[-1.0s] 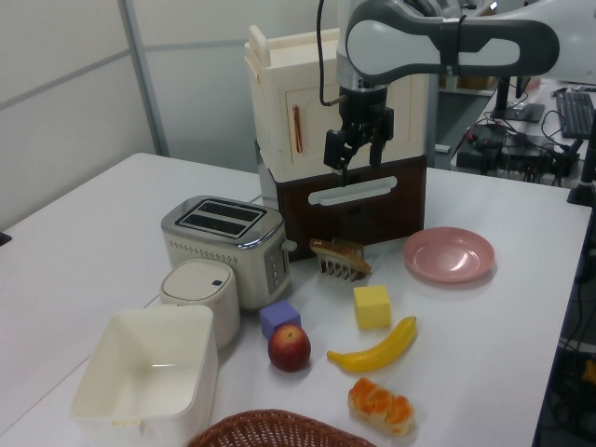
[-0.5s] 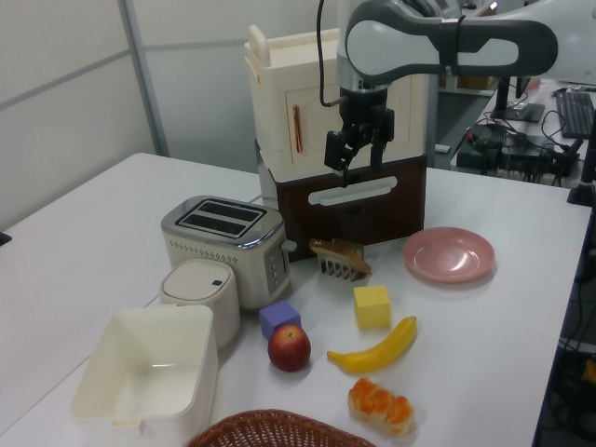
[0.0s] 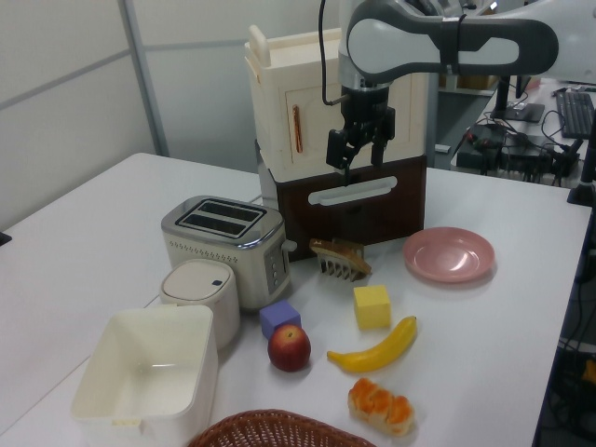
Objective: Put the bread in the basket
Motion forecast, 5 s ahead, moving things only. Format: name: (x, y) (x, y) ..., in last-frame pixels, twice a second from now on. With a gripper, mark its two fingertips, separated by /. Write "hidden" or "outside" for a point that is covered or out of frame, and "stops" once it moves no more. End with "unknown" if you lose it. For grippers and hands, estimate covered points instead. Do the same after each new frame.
gripper: (376, 166)/(345, 184) (384, 171)/(355, 190) (385, 174)/(356, 194) (385, 178)/(356, 198) (376, 215)/(350, 237) (387, 271)/(366, 300) (375, 297)/(356, 331) (372, 303)/(354, 338) (366, 303)/(348, 338) (376, 322)/(358, 358) (380, 348)/(353, 382)

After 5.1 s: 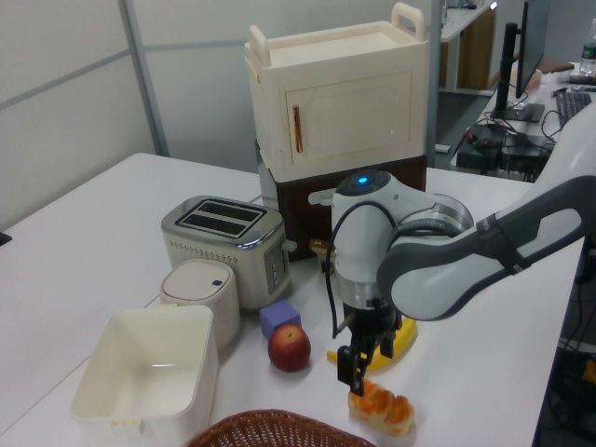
braided bread roll: (381, 407) (381, 407) (381, 407) (380, 408) (371, 405) (337, 371) (310, 390) (302, 430) (302, 438) hidden (271, 445)
gripper: (386, 357)/(359, 392) (391, 380)/(365, 416) (389, 385)/(364, 422) (383, 392)/(363, 422) (371, 402)/(366, 409) (334, 359)/(329, 364) (300, 379)/(295, 385) (296, 425)/(291, 433) (304, 411)/outside (317, 358)/(284, 399) (379, 197)/(347, 224)

